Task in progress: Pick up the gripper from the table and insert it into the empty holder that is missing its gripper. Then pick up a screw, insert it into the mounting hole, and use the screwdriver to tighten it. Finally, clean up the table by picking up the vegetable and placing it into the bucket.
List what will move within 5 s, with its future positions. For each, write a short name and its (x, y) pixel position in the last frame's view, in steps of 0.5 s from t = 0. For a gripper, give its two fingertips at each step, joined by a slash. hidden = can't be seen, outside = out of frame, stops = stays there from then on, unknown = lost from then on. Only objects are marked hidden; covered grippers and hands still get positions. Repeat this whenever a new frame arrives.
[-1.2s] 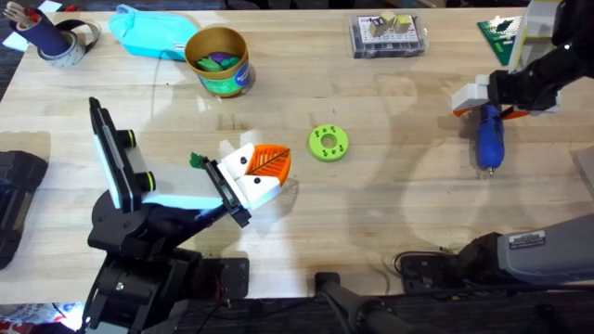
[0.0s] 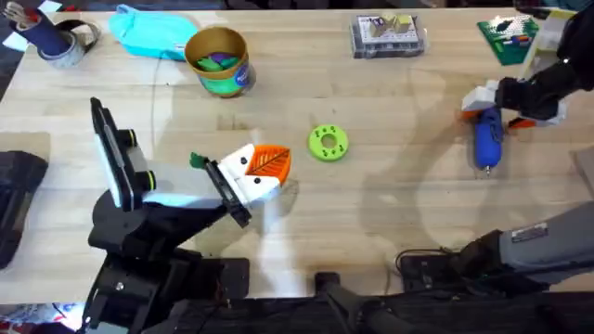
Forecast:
blue electric screwdriver: (488, 128) (503, 100) (518, 72) (533, 45) (426, 54) (319, 64) (213, 74) (214, 75) (215, 76) (216, 77) (224, 67)
right gripper: (462, 117)/(510, 125) (489, 82)/(529, 92) (517, 46)/(548, 58) (544, 11)/(567, 24) (421, 23)/(443, 21) (298, 36)/(320, 17) (175, 48)/(196, 14) (176, 50)/(198, 17) (179, 54)/(200, 24) (182, 60)/(203, 31) (191, 52)/(213, 23)

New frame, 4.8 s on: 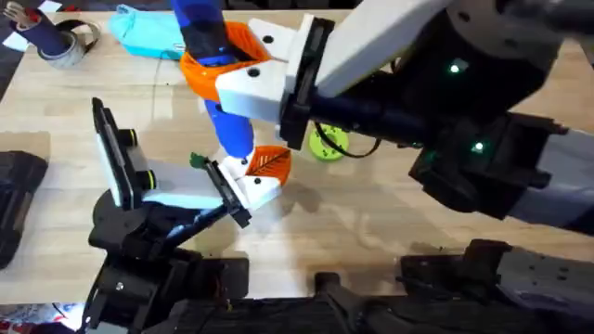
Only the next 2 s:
blue electric screwdriver: (215, 77) (238, 52) (320, 56) (381, 94) (394, 107)
right gripper: (181, 61)/(203, 32) (206, 37)/(228, 9) (298, 49)/(314, 30) (354, 105)/(367, 84) (351, 122)/(367, 99)

